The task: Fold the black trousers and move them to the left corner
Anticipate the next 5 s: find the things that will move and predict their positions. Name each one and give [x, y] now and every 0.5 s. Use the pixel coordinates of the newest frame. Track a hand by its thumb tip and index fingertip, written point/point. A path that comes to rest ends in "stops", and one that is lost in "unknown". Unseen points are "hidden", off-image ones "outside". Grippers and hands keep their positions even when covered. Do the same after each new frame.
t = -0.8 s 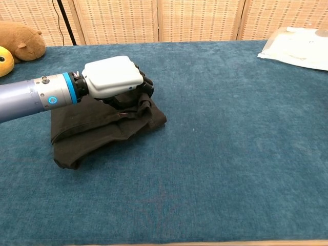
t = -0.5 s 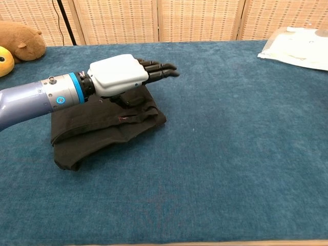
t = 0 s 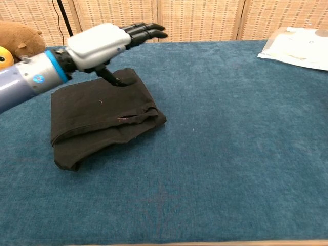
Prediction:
black trousers: [101, 116] [101, 116] [101, 116] [101, 116] [101, 116] [101, 116] [102, 115] [107, 109] [107, 93] [60, 102] [15, 135]
left robot hand: [136, 80]/[168, 36] [47, 105]/[72, 78] [44, 126]/[64, 110] [48, 135]/[74, 117] [51, 136]/[85, 108] [56, 140]/[90, 111] [64, 134]/[95, 116] [73, 121]/[90, 111] [71, 85]/[88, 75] [17, 85]/[35, 72] outside

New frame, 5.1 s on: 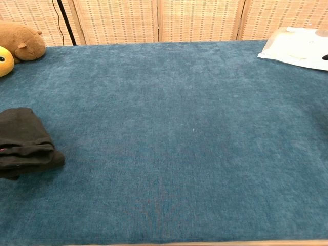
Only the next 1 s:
black trousers: [7, 142] [5, 154] [2, 162]

